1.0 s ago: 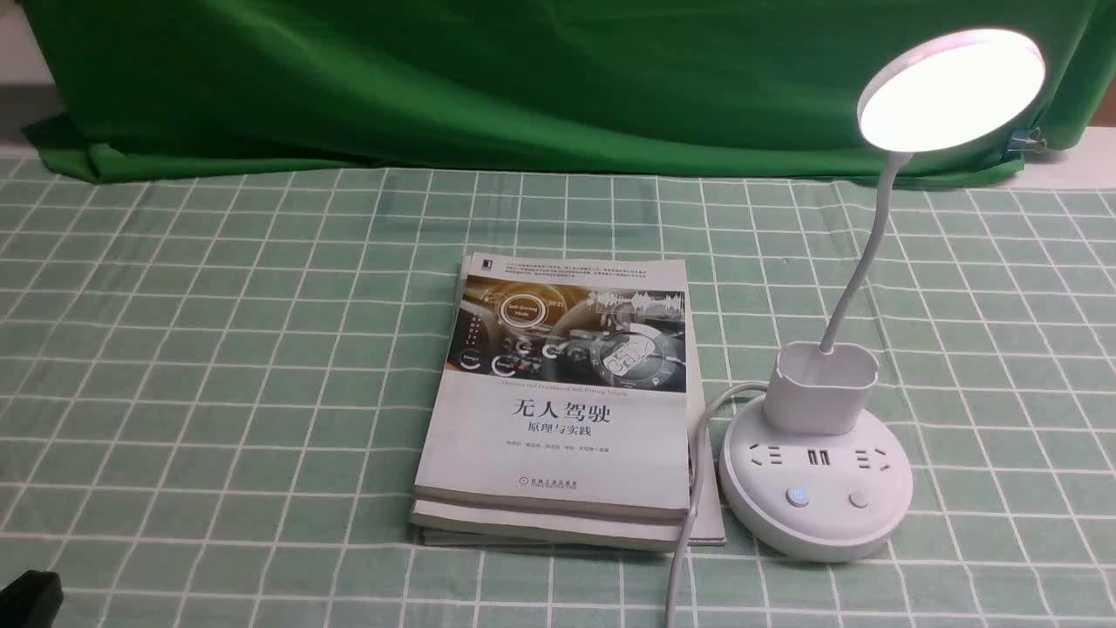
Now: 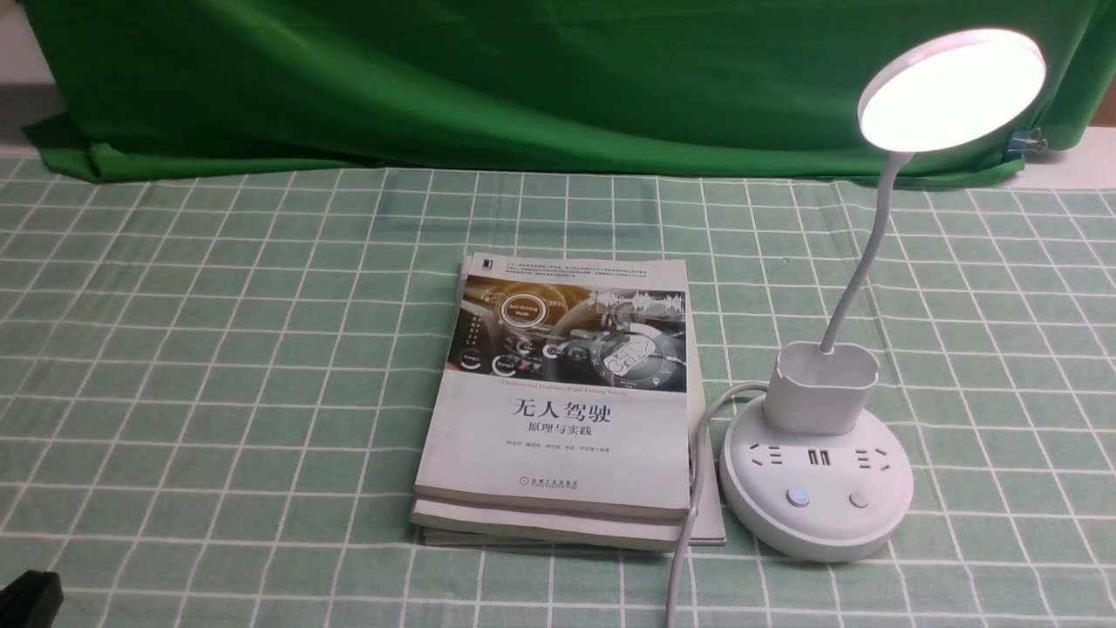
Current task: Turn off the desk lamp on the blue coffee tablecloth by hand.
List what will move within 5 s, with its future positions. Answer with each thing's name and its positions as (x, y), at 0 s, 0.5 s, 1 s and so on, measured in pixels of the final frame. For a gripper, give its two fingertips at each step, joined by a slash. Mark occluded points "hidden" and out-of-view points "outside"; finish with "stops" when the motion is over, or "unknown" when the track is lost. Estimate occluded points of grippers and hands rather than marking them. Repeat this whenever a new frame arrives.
robot's right gripper: outside outside (986, 512)/(991, 511) (868, 490)/(872, 489) (857, 490)/(862, 489) (860, 476)/(865, 475) (856, 493)/(860, 491) (864, 468)/(869, 467) (883, 451)/(888, 450) (1026, 538)/(1036, 537) outside

